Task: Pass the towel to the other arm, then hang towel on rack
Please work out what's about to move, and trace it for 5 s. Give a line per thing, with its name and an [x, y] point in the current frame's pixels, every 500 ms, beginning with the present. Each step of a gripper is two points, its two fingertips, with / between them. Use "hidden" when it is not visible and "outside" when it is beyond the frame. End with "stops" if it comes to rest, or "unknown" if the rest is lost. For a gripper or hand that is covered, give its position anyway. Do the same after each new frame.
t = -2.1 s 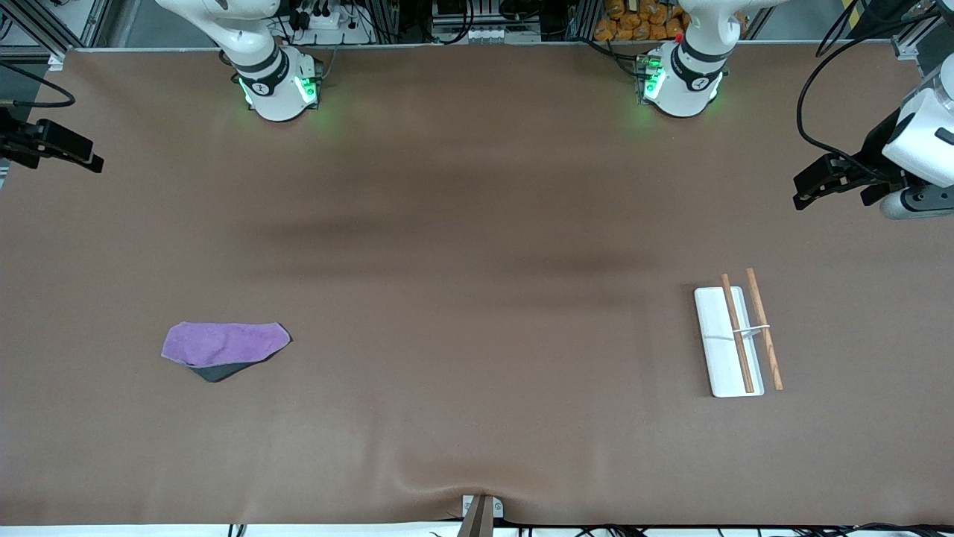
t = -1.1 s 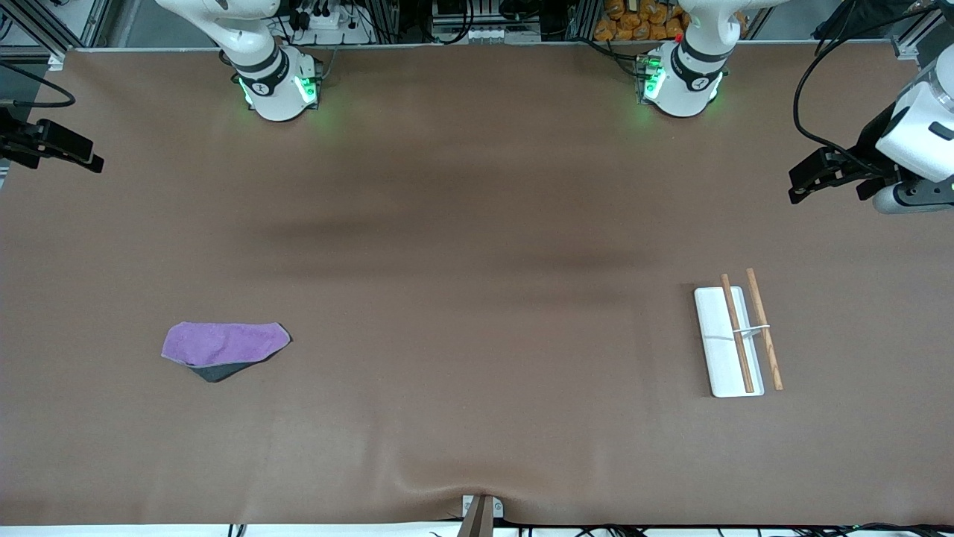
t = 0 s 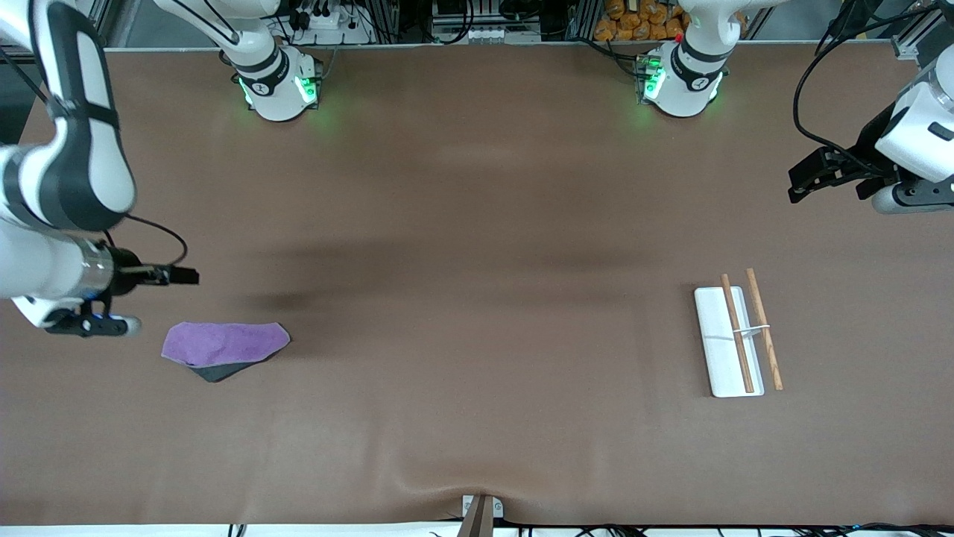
purple and grey towel: [225, 348] [225, 348] [225, 348] [225, 348] [225, 348] [229, 348] [222, 350] [199, 367] [258, 353] [324, 337] [399, 316]
robot's left gripper: [793, 198]/[855, 194] [793, 198]/[855, 194] [793, 198]/[855, 195] [793, 199]/[855, 195] [794, 199]/[856, 195] [793, 199]/[855, 195] [792, 201]/[853, 197] [792, 201]/[853, 197] [791, 201]/[852, 197] [789, 204]/[850, 200] [778, 241]/[834, 237]
robot's right gripper: [148, 277]/[194, 278] [153, 323]/[196, 321] [147, 341]/[188, 328] [149, 347]/[186, 328] [162, 348]/[198, 330] [184, 341]/[204, 332] [192, 339]/[193, 339] [164, 353]/[165, 352] [196, 353]/[197, 352] [269, 330]/[270, 328] [394, 291]/[395, 290]

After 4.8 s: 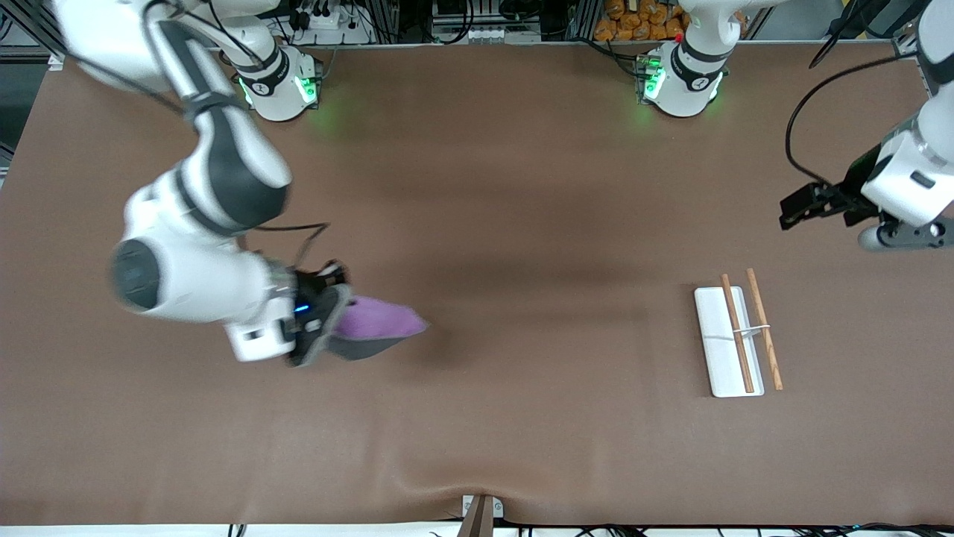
purple and grey towel: [370, 325] [466, 294] [514, 280] [507, 285] [504, 286] [504, 286] [504, 286] [503, 285] [501, 285] [499, 284] [513, 303]
robot's left gripper: [784, 226]/[843, 222] [756, 264]/[805, 260] [725, 280]/[763, 259] [684, 295]/[713, 265] [616, 316]/[638, 280] [565, 326]/[583, 288] [547, 320]/[562, 281] [529, 316]/[544, 276] [523, 308]/[534, 279] [526, 296]/[526, 294] [554, 297]/[554, 296]
robot's right gripper: [353, 304]/[353, 302] [466, 259]/[467, 257] [497, 258]/[499, 256] [497, 258]/[499, 256] [498, 258]/[499, 256] [498, 257]/[499, 256] [498, 257]/[500, 256] [499, 257]/[500, 255] [499, 256]/[500, 255] [499, 256]/[501, 255] [489, 266]/[508, 246]

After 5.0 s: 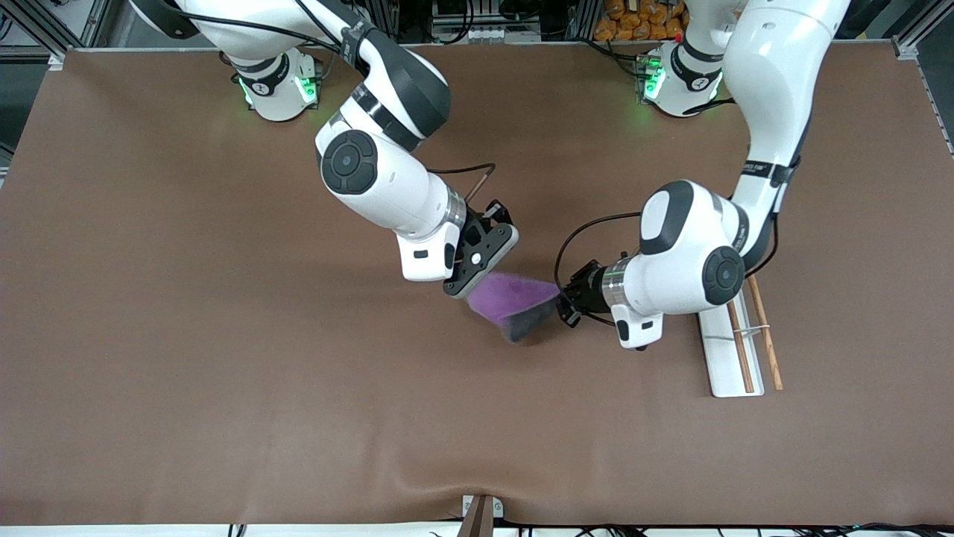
purple and grey towel: [513, 303] [596, 303] [690, 311] [737, 300] [751, 303] [749, 303] [747, 304] [744, 304] [736, 304] stops
robot's left gripper: [554, 297]/[554, 296] [623, 293]/[624, 292] [714, 301]/[716, 300] [787, 304]/[788, 304] [818, 313]/[819, 313] [810, 317]/[811, 317] [803, 318]/[805, 318] [796, 322]/[810, 320] [800, 327]/[840, 320] [838, 309]/[886, 303] [857, 268]/[915, 266]
robot's right gripper: [489, 266]/[508, 246] [467, 282]/[504, 246] [386, 329]/[428, 300] [285, 366]/[328, 347] [247, 354]/[292, 336] [178, 331]/[227, 318] [129, 270]/[184, 262] [85, 216]/[143, 215] [56, 201]/[116, 203] [36, 200]/[95, 201] [42, 201]/[100, 202]

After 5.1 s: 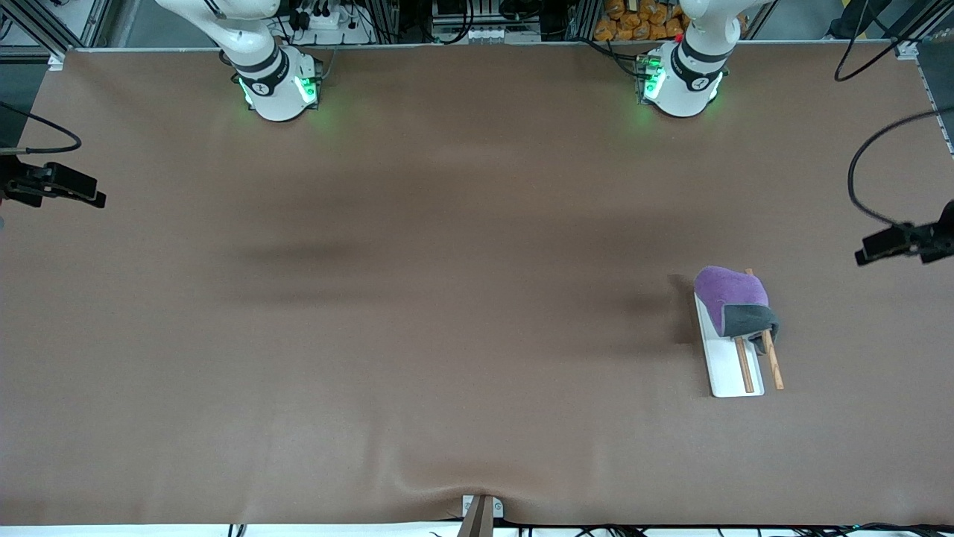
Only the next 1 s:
robot's left gripper: [861, 259]/[920, 256] [835, 214]/[899, 212] [807, 197]/[871, 195]

